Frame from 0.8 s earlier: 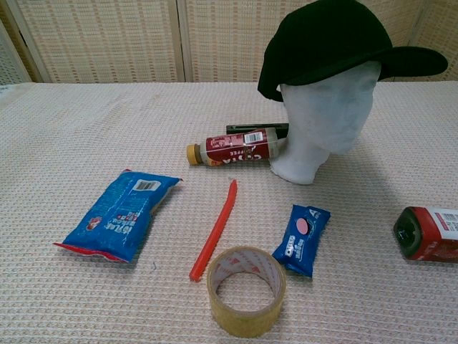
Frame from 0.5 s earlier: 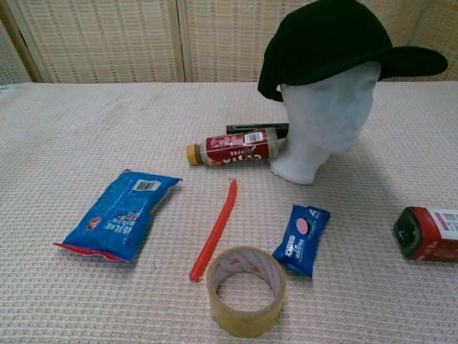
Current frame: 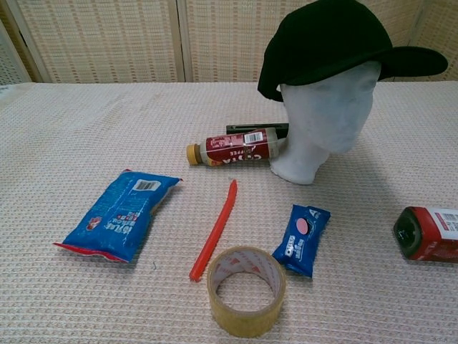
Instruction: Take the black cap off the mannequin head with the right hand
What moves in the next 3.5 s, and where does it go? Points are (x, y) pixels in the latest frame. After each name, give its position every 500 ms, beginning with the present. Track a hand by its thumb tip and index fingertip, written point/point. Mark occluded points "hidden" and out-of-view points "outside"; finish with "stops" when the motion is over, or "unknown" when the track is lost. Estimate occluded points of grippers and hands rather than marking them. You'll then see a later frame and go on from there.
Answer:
black baseball cap: (339, 46) (339, 46) (338, 47) (341, 41) (359, 19) (406, 28) (431, 92) (422, 123)
right black robot hand: outside outside (407, 79)/(403, 43) (401, 64)/(399, 34) outside outside outside (456, 151)/(449, 127)

